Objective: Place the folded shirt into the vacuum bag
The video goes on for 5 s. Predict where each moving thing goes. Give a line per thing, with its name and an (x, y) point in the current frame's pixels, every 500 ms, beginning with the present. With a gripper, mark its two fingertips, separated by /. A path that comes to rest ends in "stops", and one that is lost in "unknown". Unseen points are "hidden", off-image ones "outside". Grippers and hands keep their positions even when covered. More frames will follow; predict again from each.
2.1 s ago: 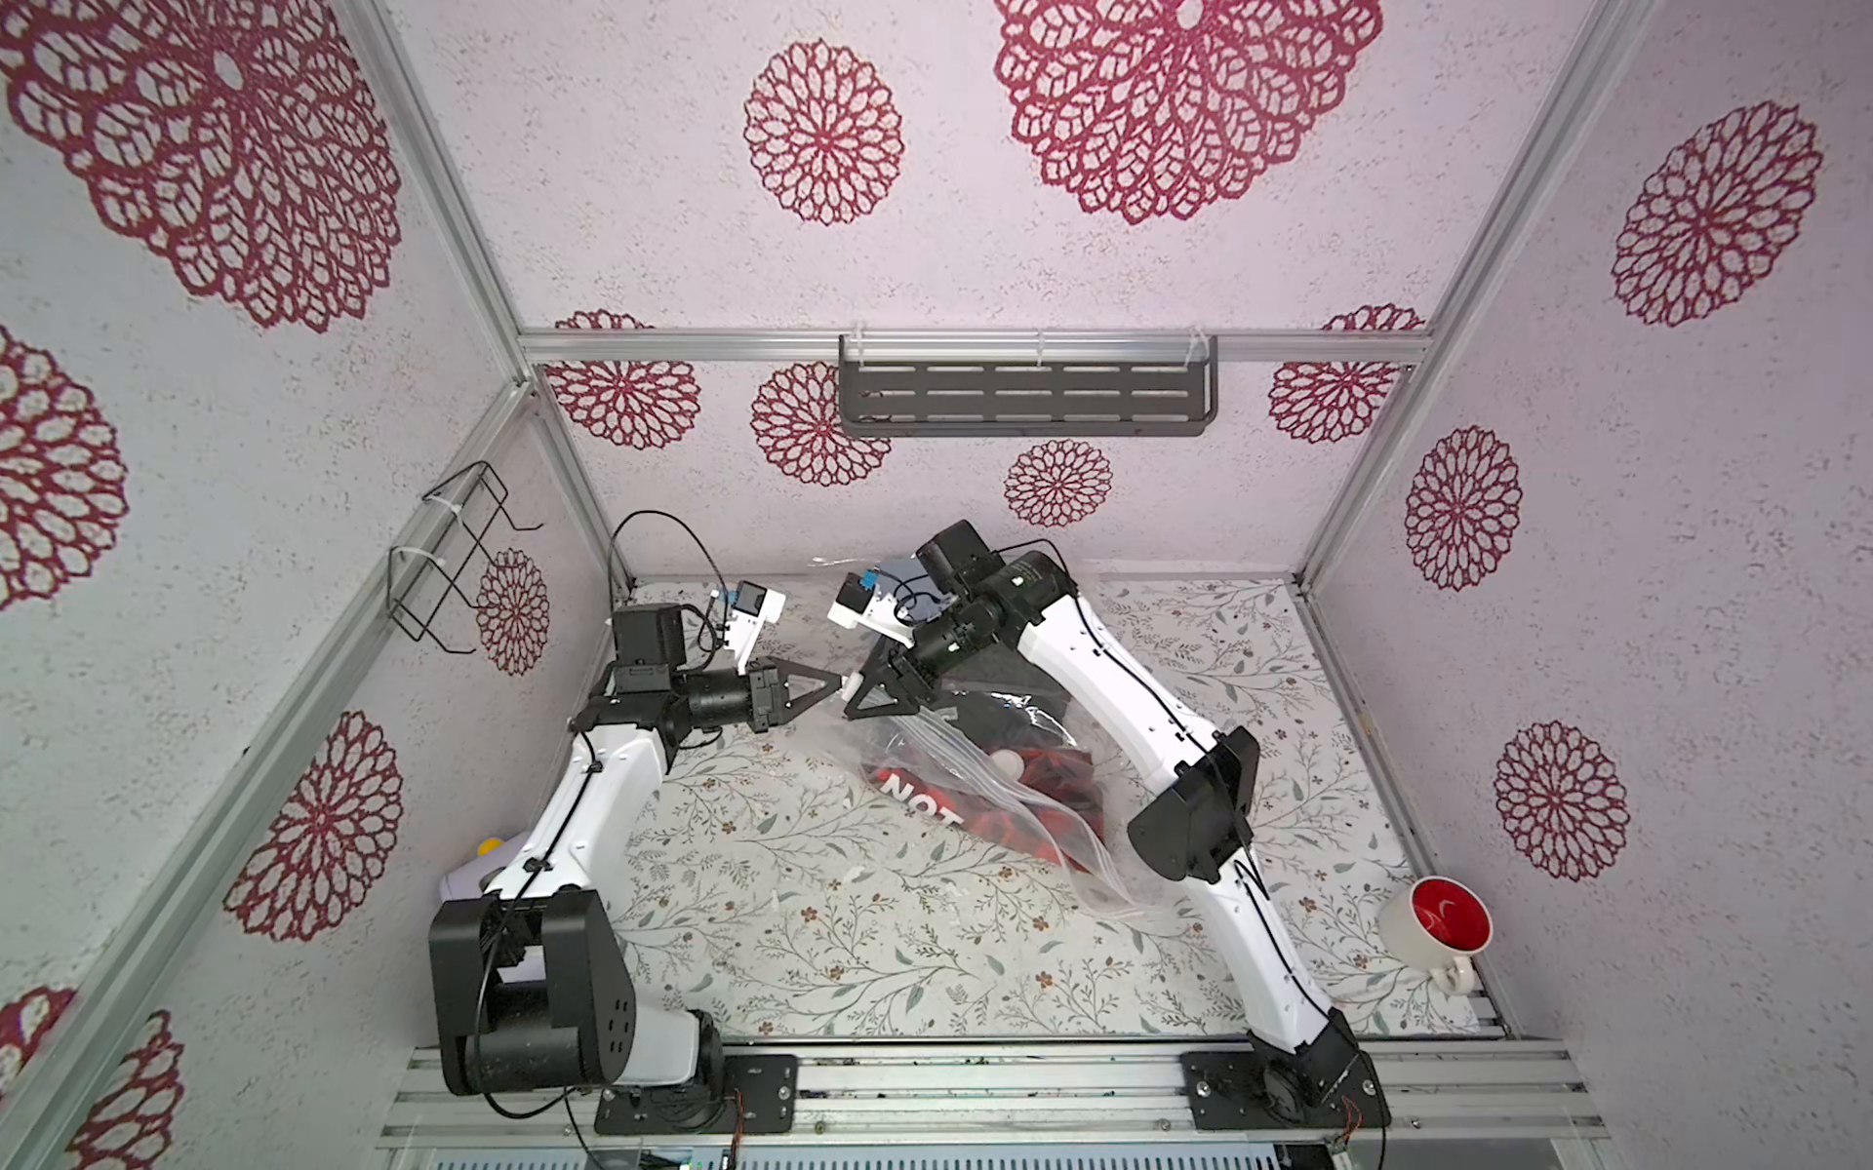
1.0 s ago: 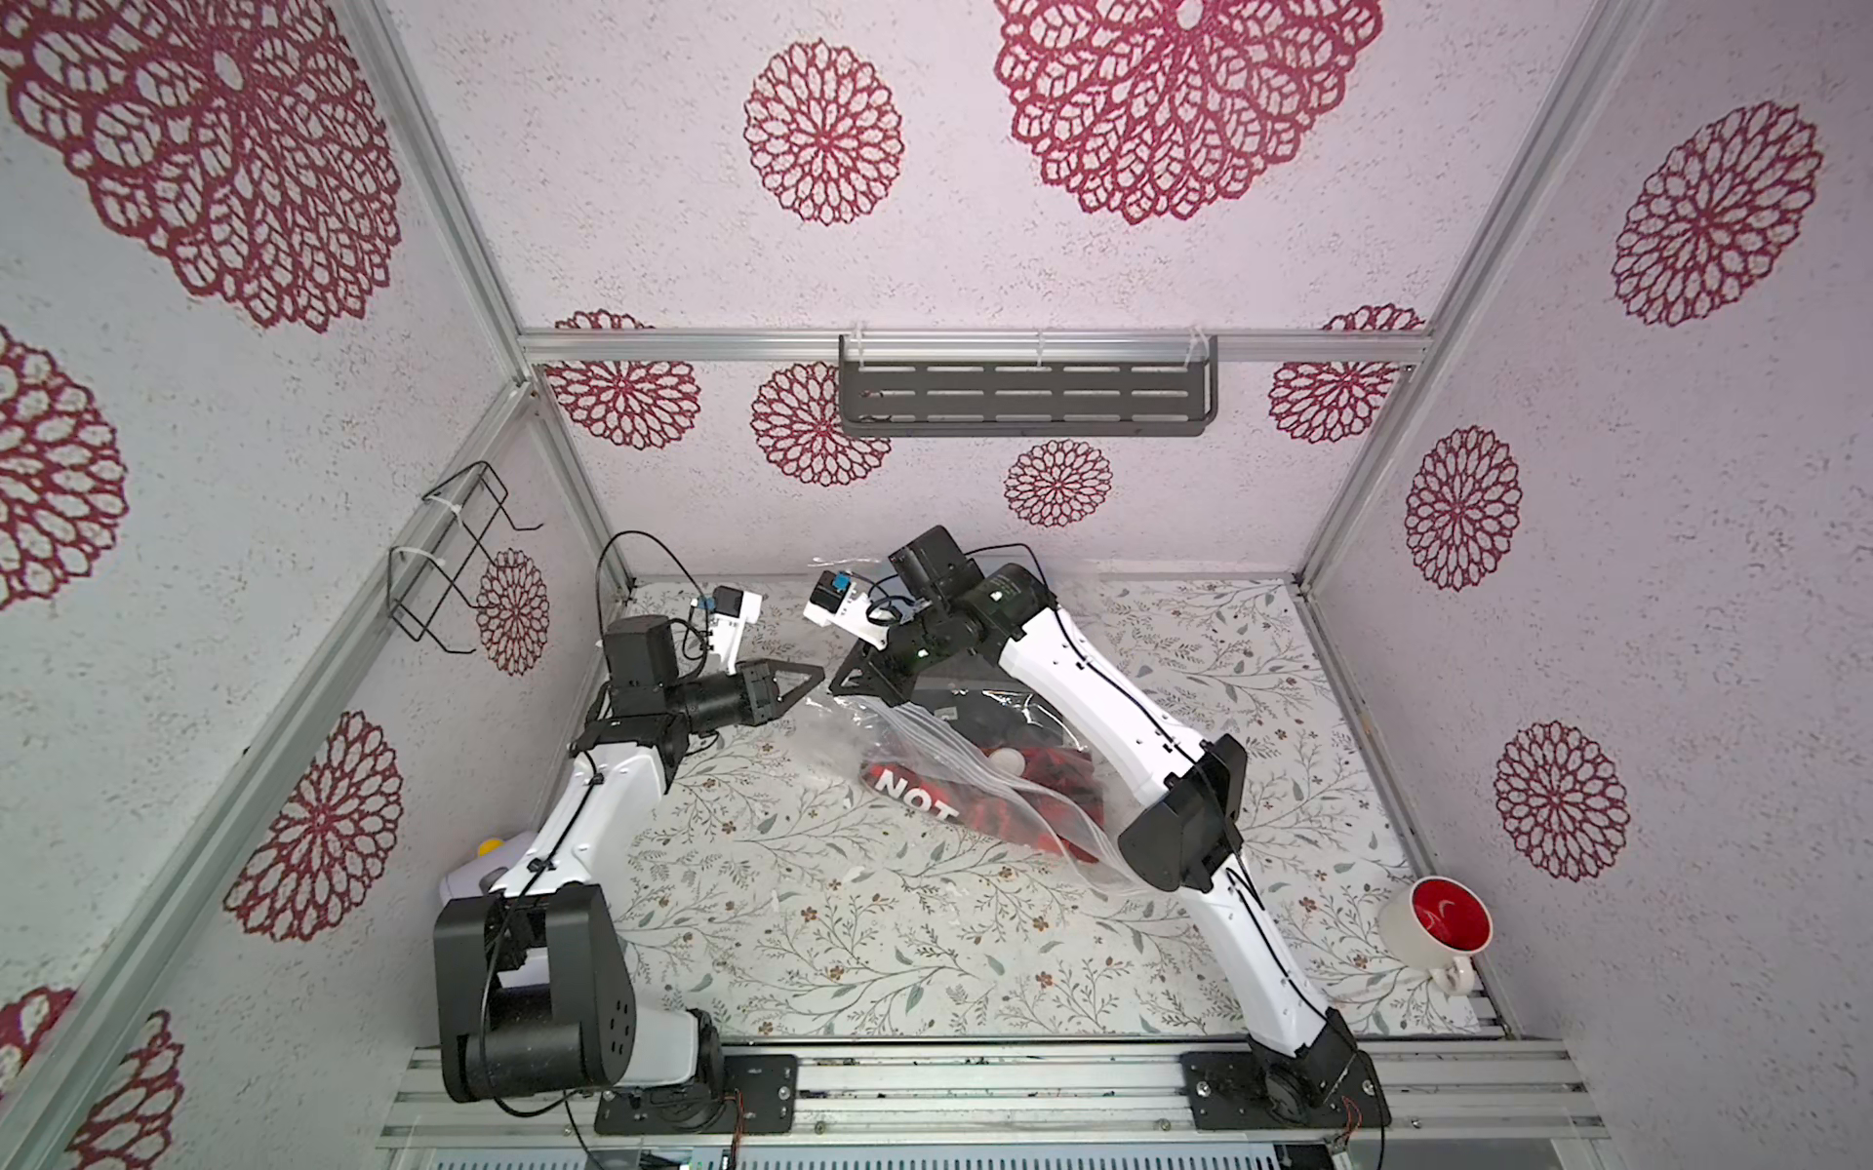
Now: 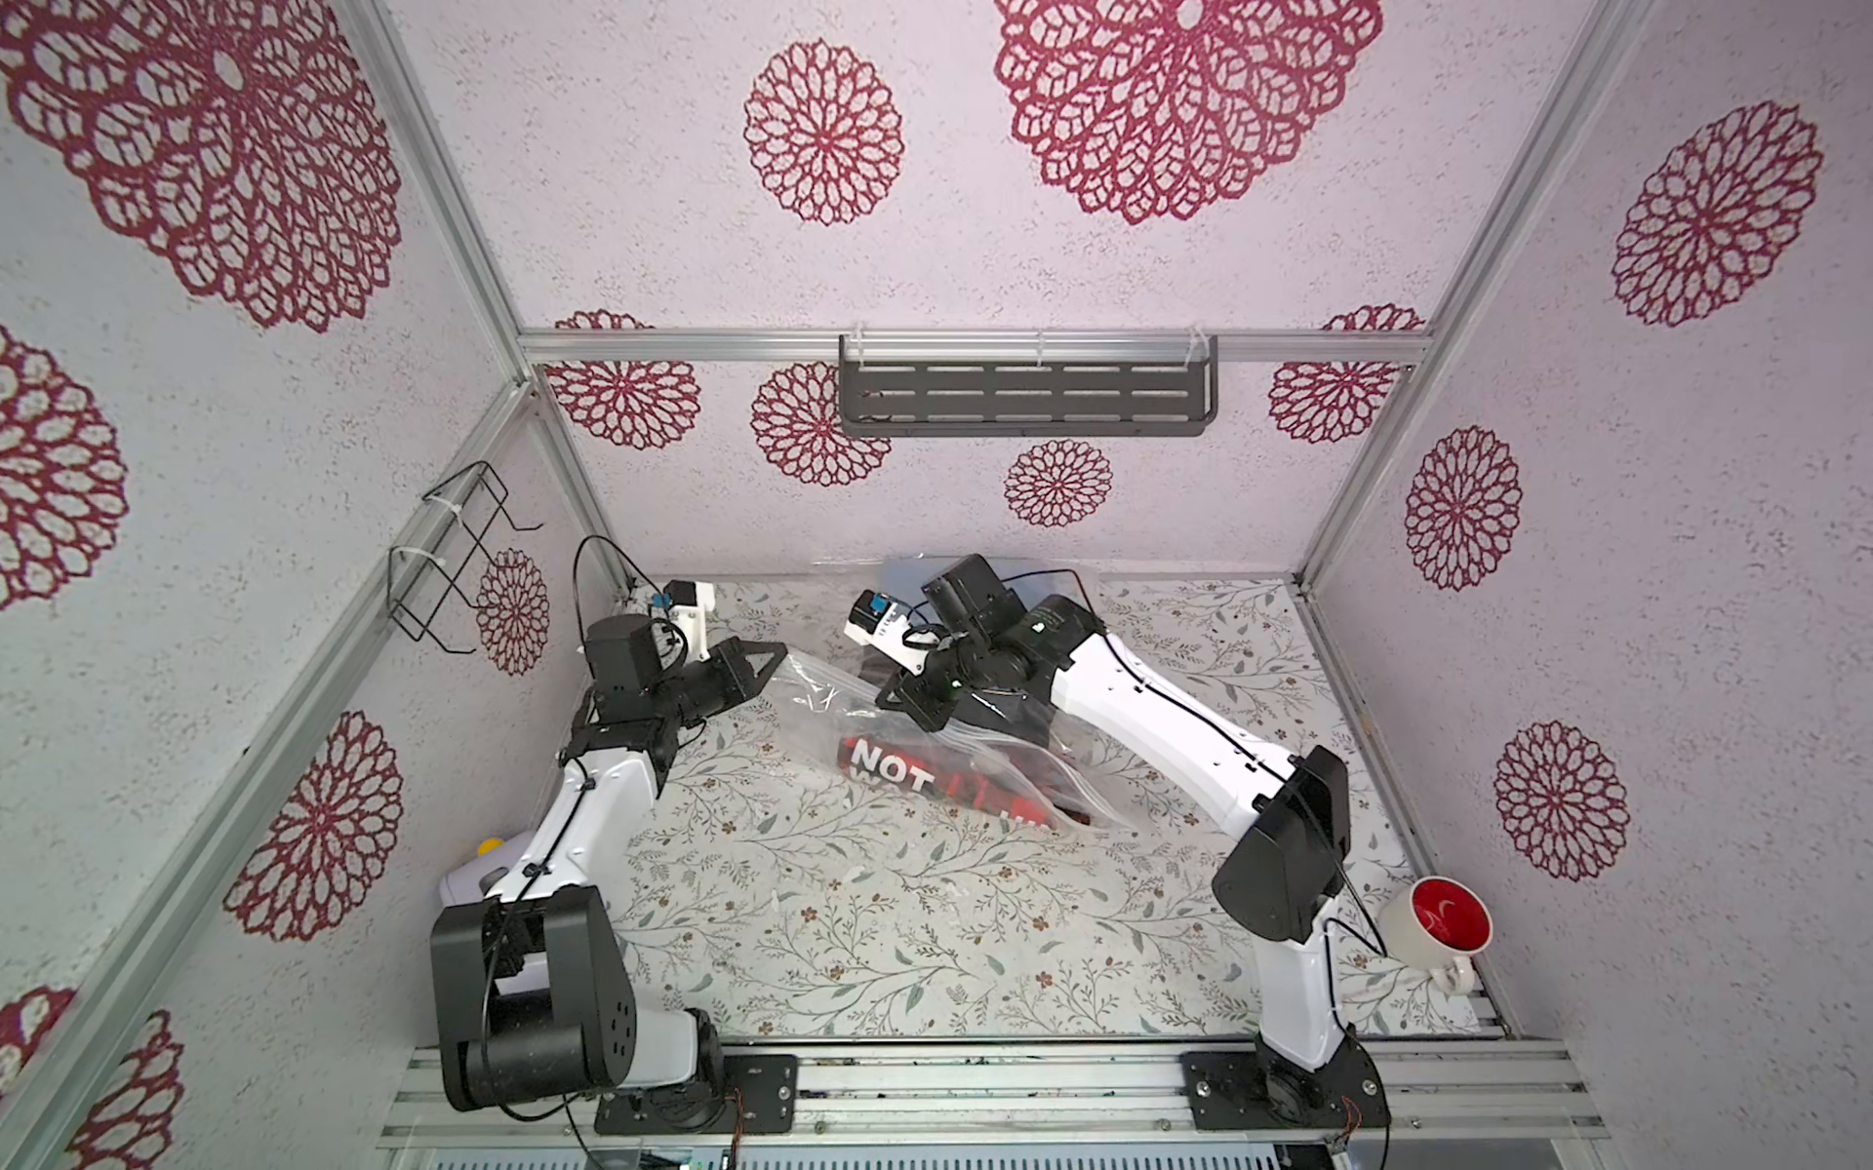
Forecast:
clear vacuum bag with folded shirts: (948, 711) (938, 706) (929, 701) (919, 696) (904, 694) (901, 693) (901, 693) (895, 689) (890, 694) (888, 704) (888, 715)
robot's left gripper: (776, 650)/(778, 649) (764, 635)/(765, 634) (751, 624)/(752, 623) (734, 626)/(735, 624) (701, 626)/(702, 625) (695, 622)/(696, 621) (696, 622)/(697, 621) (694, 611)/(694, 609) (703, 615)/(704, 614) (707, 622)/(708, 621) (679, 680)/(681, 678)
robot's right gripper: (886, 702)/(889, 697) (947, 712)/(950, 707) (990, 727)/(994, 722) (1008, 735)/(1012, 731) (1027, 755)/(1032, 751) (1035, 761)/(1040, 757) (1041, 765)/(1045, 761) (1040, 773)/(1055, 761) (969, 755)/(999, 723) (901, 803)/(925, 767) (957, 680)/(991, 667)

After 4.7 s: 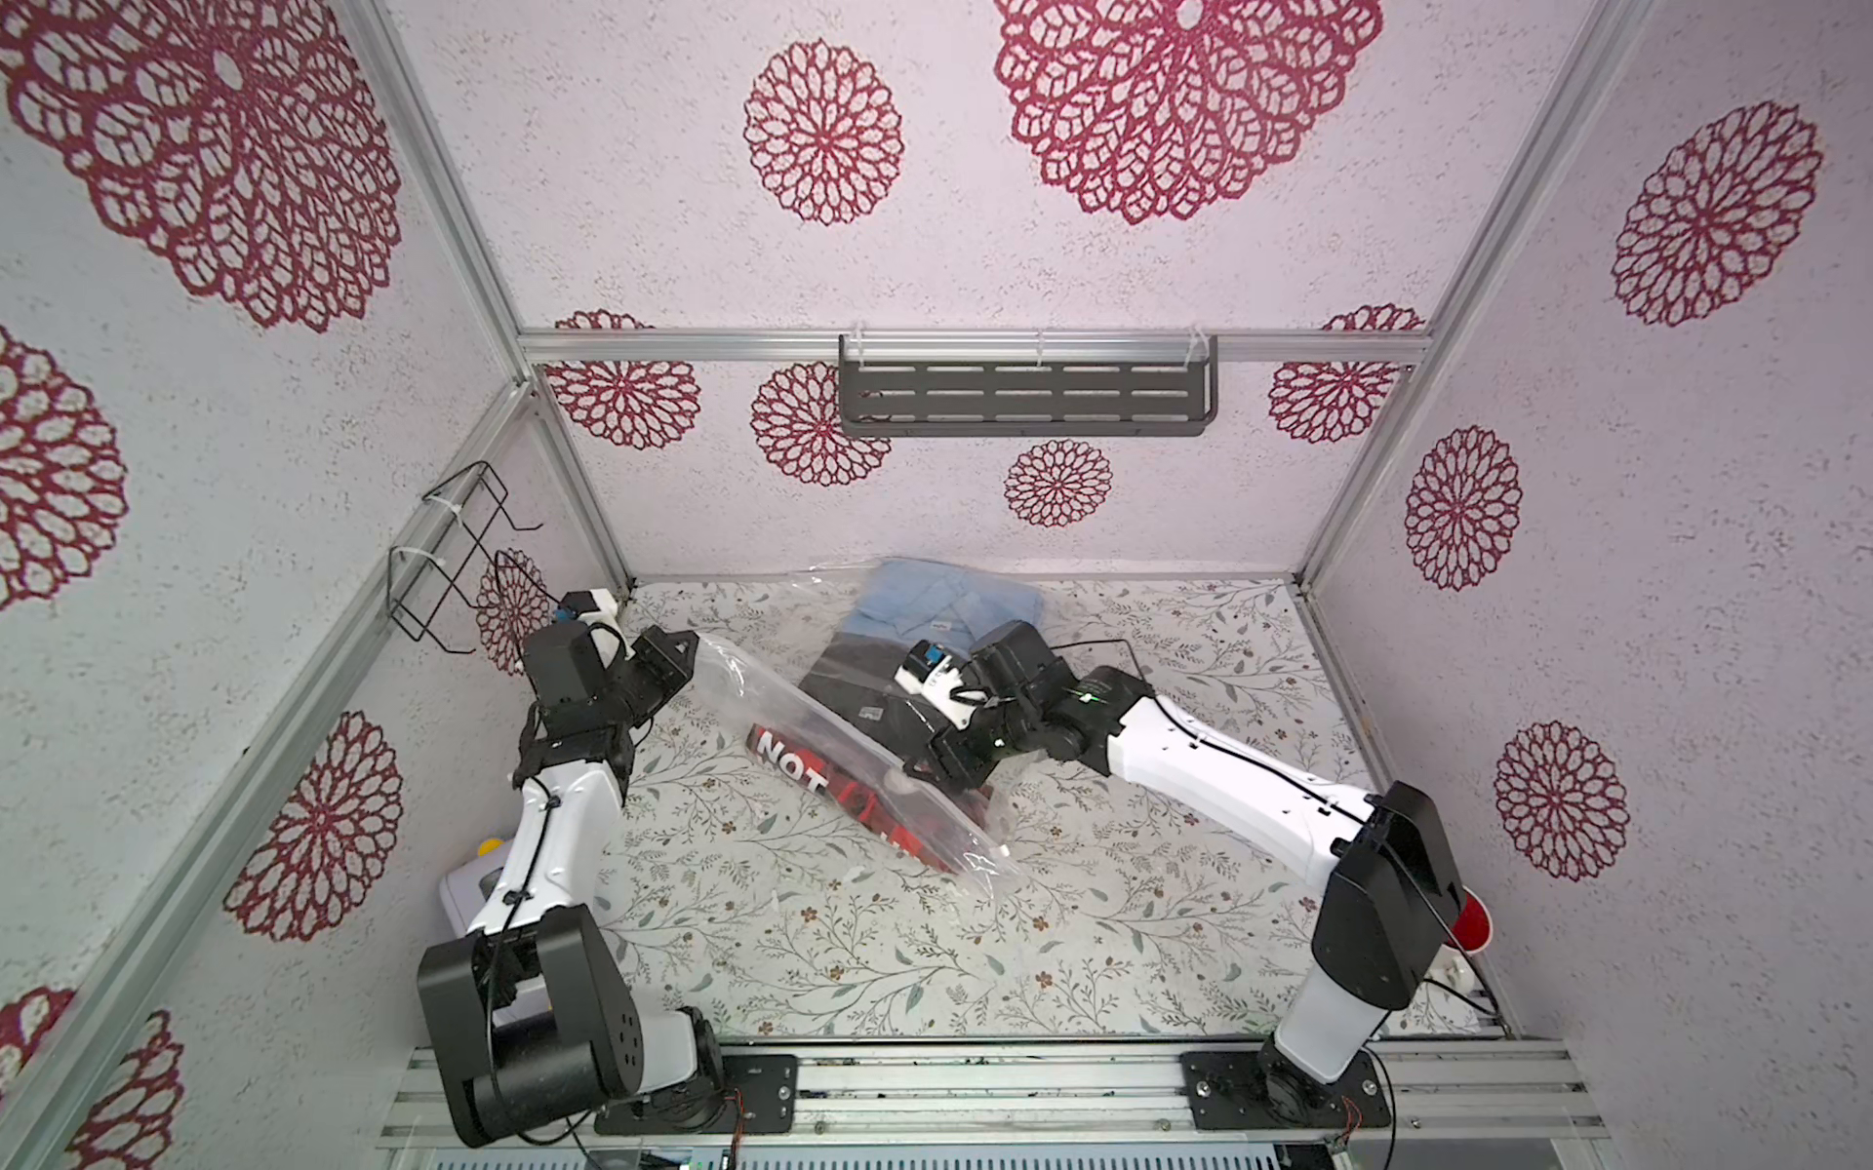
clear vacuum bag with folded shirts: (887, 708) (888, 720) (901, 731) (983, 725) (978, 727) stops
robot's left gripper: (696, 639)/(698, 637) (675, 689)/(677, 687) (694, 686)/(695, 684) (809, 624)/(811, 623) (768, 596)/(771, 593) (705, 614)/(758, 583) (831, 763)/(883, 742) (802, 767)/(856, 745) (708, 719)/(784, 692) (617, 767)/(691, 729) (623, 786)/(691, 753)
robot's right gripper: (909, 768)/(938, 735) (938, 677)/(969, 671) (949, 725)/(976, 724) (1074, 808)/(1107, 812) (1098, 776)/(1133, 782) (1091, 753)/(1133, 760) (1074, 682)/(1116, 698) (1076, 706)/(1120, 724) (1179, 696)/(1248, 699) (1234, 767)/(1313, 784) (1243, 763)/(1320, 786)

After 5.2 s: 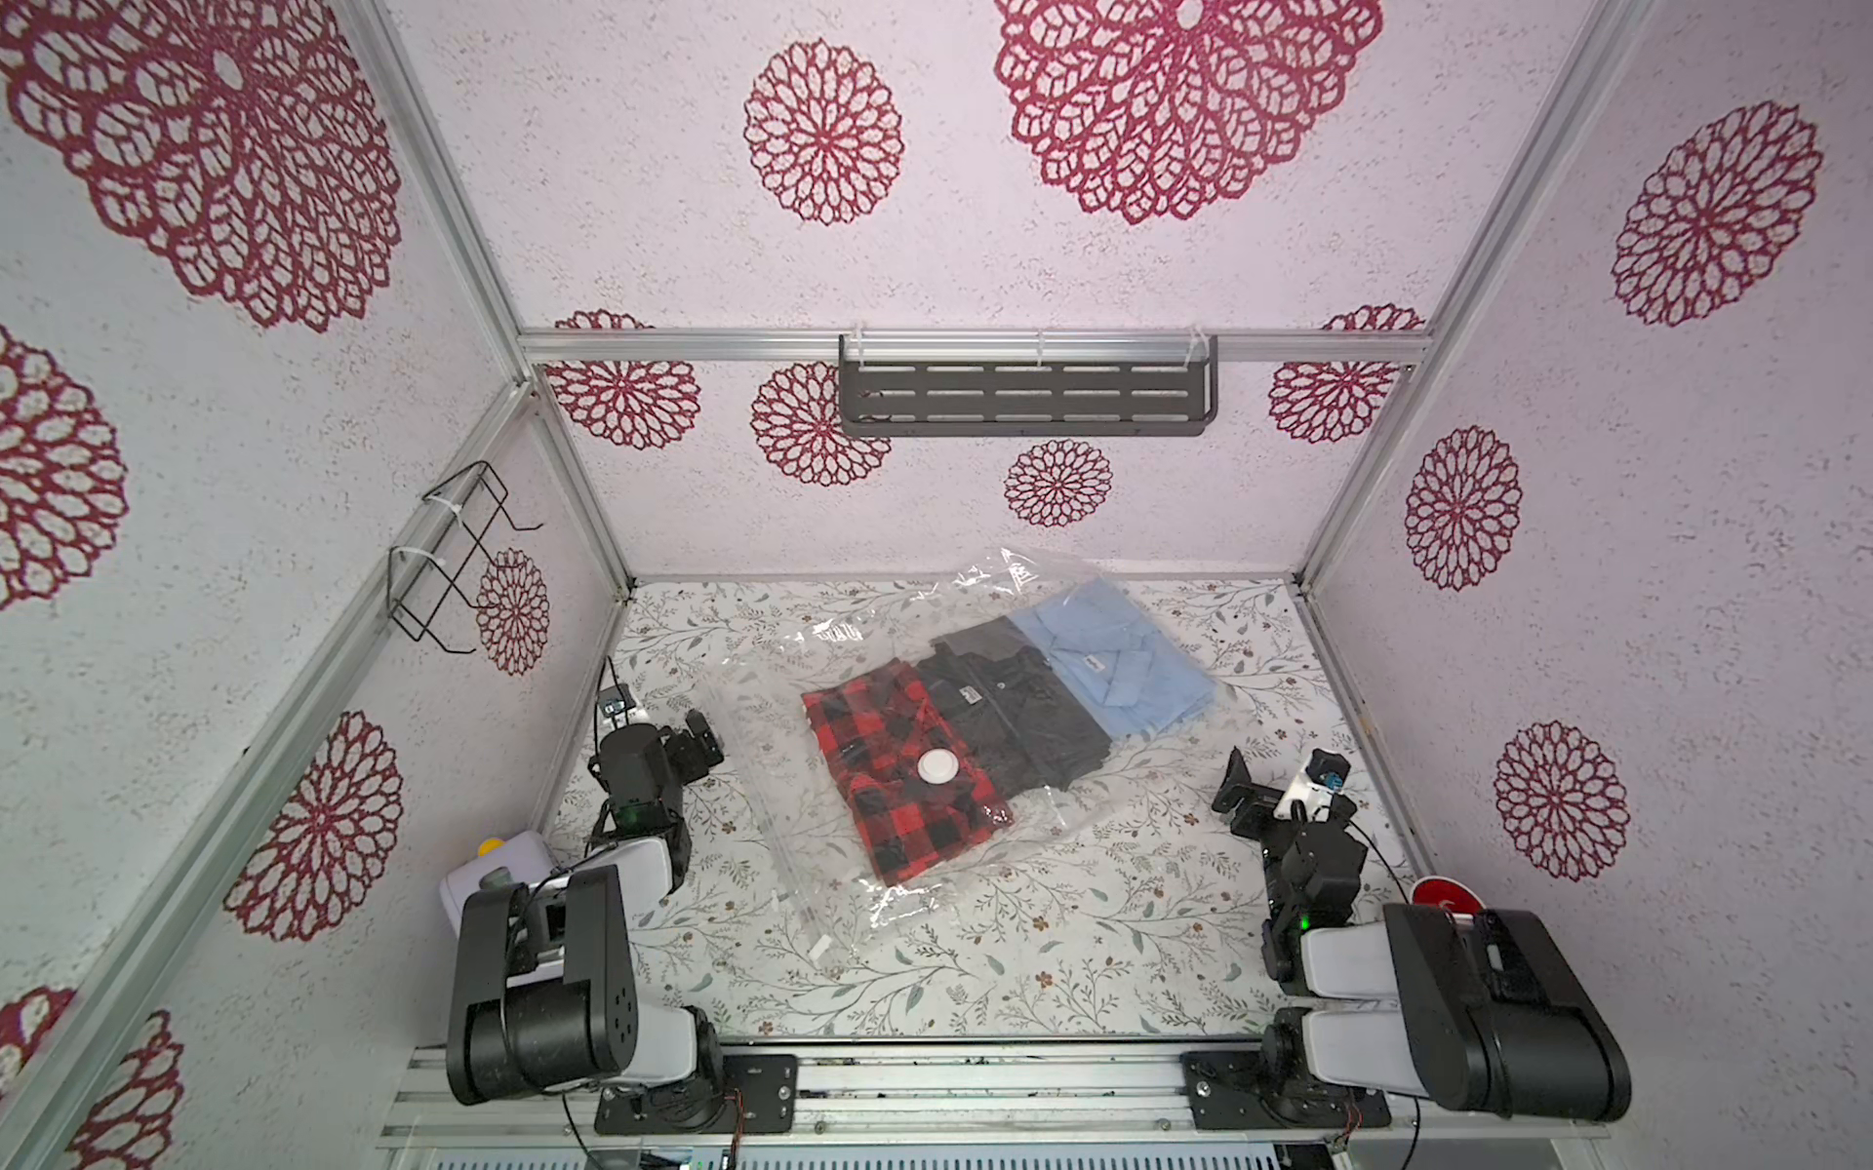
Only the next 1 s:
robot's right gripper: (1235, 753)/(1311, 772) (1196, 722)/(1272, 728) (1195, 728)/(1270, 733)

